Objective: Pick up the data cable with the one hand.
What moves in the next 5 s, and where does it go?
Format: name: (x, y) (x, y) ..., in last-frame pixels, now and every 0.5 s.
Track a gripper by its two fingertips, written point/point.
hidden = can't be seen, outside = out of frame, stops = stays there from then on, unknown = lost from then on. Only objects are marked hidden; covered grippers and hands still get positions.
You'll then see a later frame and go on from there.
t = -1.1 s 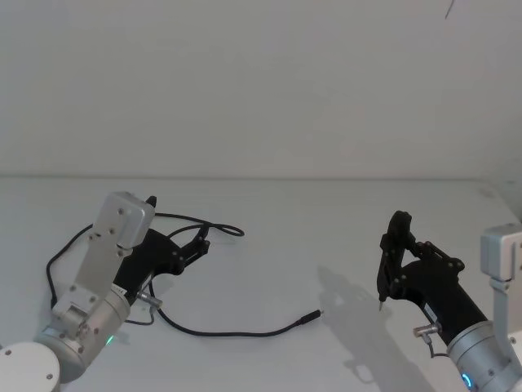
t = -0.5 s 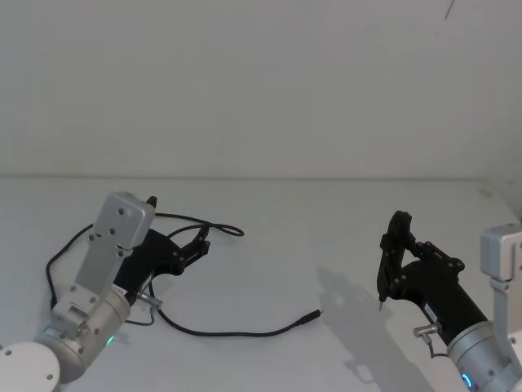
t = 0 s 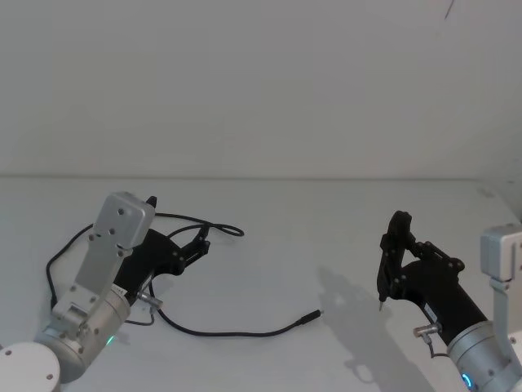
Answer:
robot's left gripper: (157, 200)/(208, 228) (159, 204)/(209, 234) (166, 218)/(210, 258) (174, 242)/(208, 290) (192, 256)/(220, 304) (217, 267)/(239, 316) (227, 274)/(247, 321) (234, 284)/(252, 331) (235, 290)/(253, 338) (237, 297)/(252, 339) (241, 308)/(248, 329)

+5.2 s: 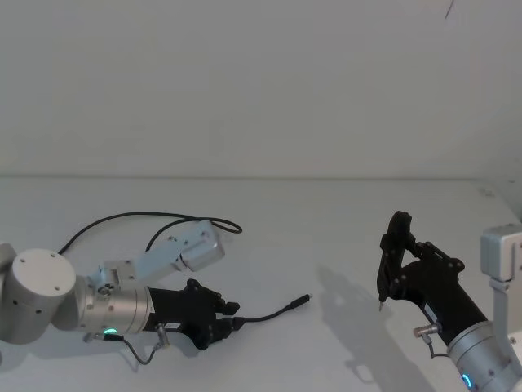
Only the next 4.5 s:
black data cable: (172, 265) (167, 262) (175, 259) (179, 255) (183, 252) stops
robot's left gripper: (241, 312)/(245, 324) (241, 317)/(242, 320) (250, 307)/(251, 311) (260, 292)/(261, 295) (263, 287)/(264, 290) stops
robot's right gripper: (387, 239)/(403, 235) (389, 236)/(405, 232) (416, 186)/(432, 183) (431, 155)/(447, 154) (420, 150)/(435, 149) (394, 153)/(407, 152) (372, 161)/(385, 160) (367, 160)/(381, 159) stops

